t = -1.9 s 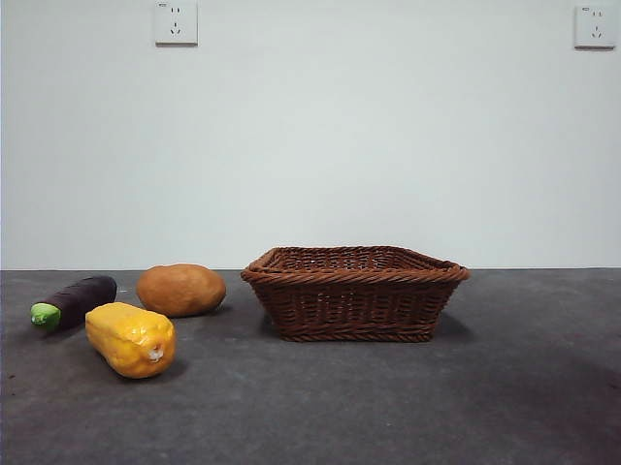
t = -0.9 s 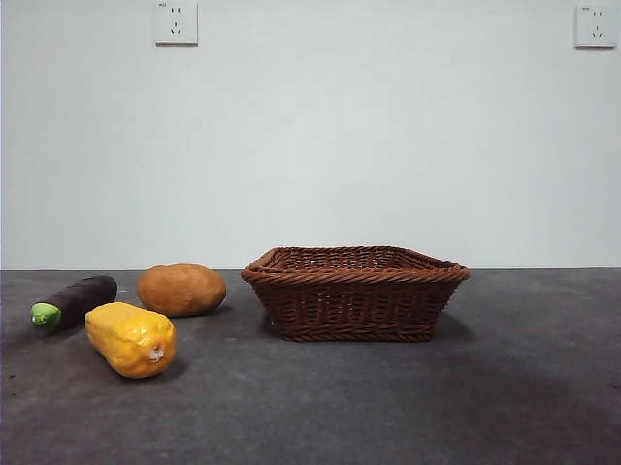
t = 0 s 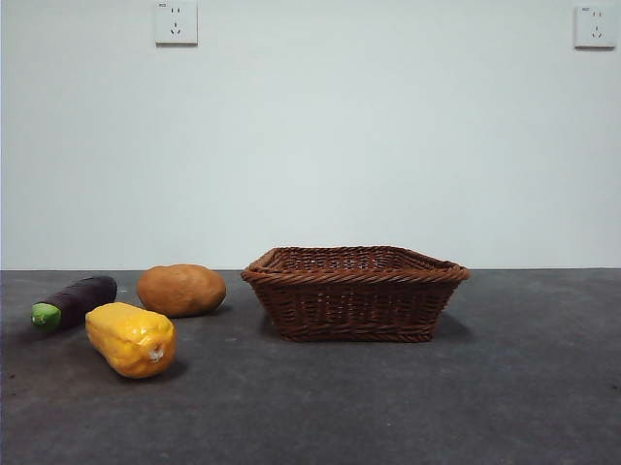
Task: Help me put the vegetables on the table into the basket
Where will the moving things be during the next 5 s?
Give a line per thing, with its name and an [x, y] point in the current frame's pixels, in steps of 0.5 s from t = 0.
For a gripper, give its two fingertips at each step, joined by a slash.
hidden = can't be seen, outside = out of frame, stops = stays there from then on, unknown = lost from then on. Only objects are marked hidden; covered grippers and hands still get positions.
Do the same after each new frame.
brown wicker basket: [355, 293] [355, 293] [355, 293] [355, 293] [355, 293] [355, 293] [353, 292] [378, 145] [441, 5] [458, 2] [465, 2]
left gripper: outside outside outside outside outside outside outside [0, 93]/[82, 27] [36, 231]/[149, 200] [51, 323]/[176, 295] [101, 345]/[175, 327]
right gripper: outside outside outside [429, 78]/[501, 122] [406, 173]/[477, 203] [397, 260]/[457, 274] [407, 274]/[421, 275] [415, 120]/[428, 119] outside outside outside

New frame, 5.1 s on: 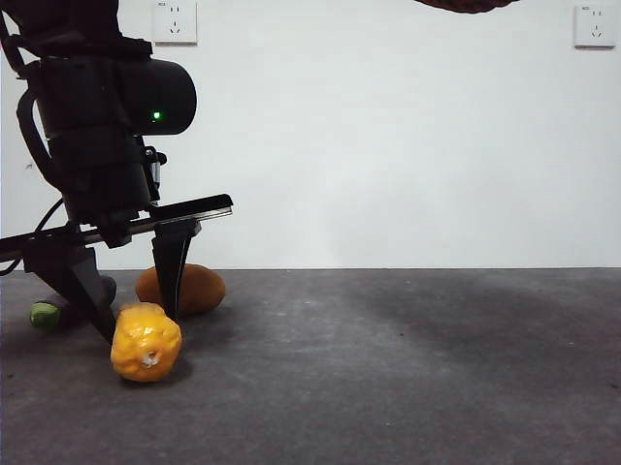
brown wicker basket: [466, 2] [470, 19] [455, 221] [425, 236] [427, 239] [424, 235] [423, 186] [426, 115] [436, 127] [443, 175] [418, 226]
yellow squash: [146, 343] [171, 209] hidden [437, 145] [442, 189] [450, 215] [444, 206] hidden hidden [482, 152] [444, 206]
orange-brown potato: [180, 291] [180, 291] [180, 291] [180, 291] [180, 291] [180, 291] [180, 291] [180, 291] [182, 272] [203, 179] [255, 14]
left gripper: [115, 343]/[173, 327] [150, 194]/[208, 195] outside [406, 157]/[458, 110] [408, 199]/[476, 141] [311, 141]/[402, 53] [160, 134]/[196, 123] [189, 248]/[192, 240] [197, 289]/[198, 277] [204, 252]/[201, 240] outside
right gripper: outside outside [483, 175]/[498, 174] [464, 178]/[479, 177] [463, 180]/[477, 178] [459, 180]/[474, 178] [459, 134]/[475, 133] [470, 68]/[485, 68] [477, 73]/[492, 72] [481, 115]/[496, 115] [451, 173]/[467, 172]

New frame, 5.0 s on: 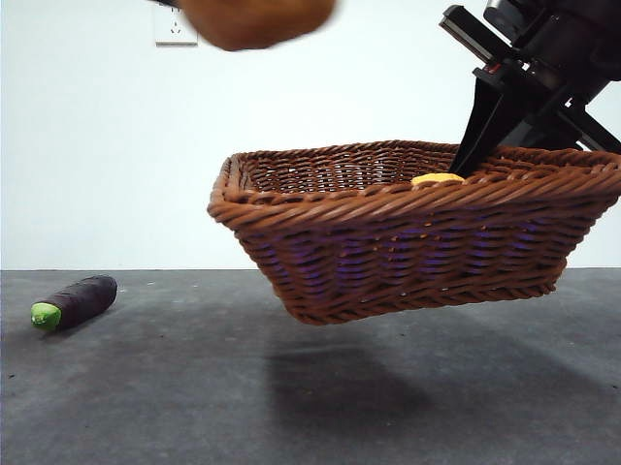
brown wicker basket: [417, 228] [419, 233] [417, 234] [419, 235] [428, 248] [435, 255] [256, 305] [150, 302] [142, 305] [171, 269] [313, 106]
yellow squash: [442, 208] [454, 206] [446, 209] [449, 211] [466, 219] [477, 226] [323, 279] [227, 282] [222, 285] [227, 289] hidden
orange-brown potato: [257, 8] [340, 188] [334, 200] [337, 201] [350, 218] [361, 234] [189, 278] [70, 260] [62, 265] [66, 273] hidden
purple eggplant: [75, 302] [75, 302] [75, 302] [75, 302] [75, 302] [75, 295] [99, 115] [129, 149] [151, 230] [160, 261] hidden
left gripper: outside [370, 208]/[324, 192] [339, 77]/[266, 126] [135, 176]/[53, 184] [115, 289]/[35, 291] [104, 307]/[56, 297] [141, 128]/[99, 113] [184, 162]/[139, 154] [190, 210]/[137, 215] [185, 209]/[132, 233] outside
right gripper: [450, 175]/[466, 174] [449, 175]/[465, 174] [446, 175]/[462, 174] [447, 177]/[463, 176] [453, 184]/[468, 183] [460, 190]/[476, 188] [340, 250]/[354, 249] [260, 257]/[276, 257] [257, 260]/[273, 259] [276, 225]/[293, 224] [379, 72]/[393, 72]

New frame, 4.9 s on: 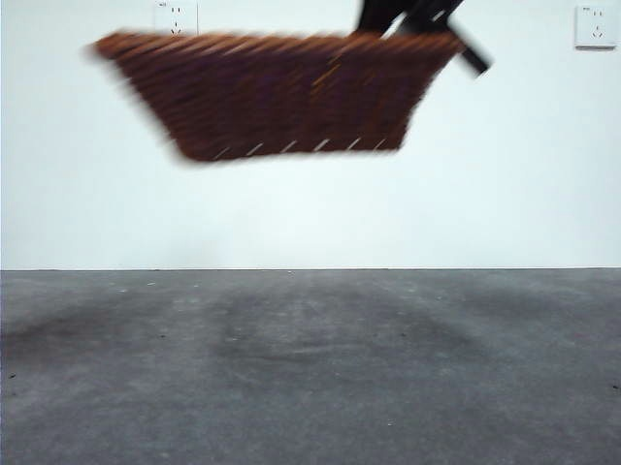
brown wicker basket: [278, 94] [448, 153] [517, 246] [519, 302] [519, 310] stops
yellow squash: hidden [565, 157] [565, 229] [562, 292] [560, 303] stops
orange-brown potato: hidden [483, 166] [486, 239] [483, 291] stops
purple eggplant: hidden [490, 148] [484, 217] hidden hidden hidden hidden hidden hidden hidden hidden
right gripper: [347, 60]/[362, 60] [501, 117]/[514, 117] [554, 208]/[567, 207] [554, 274]/[567, 274] [544, 224]/[583, 240] outside outside outside outside outside outside

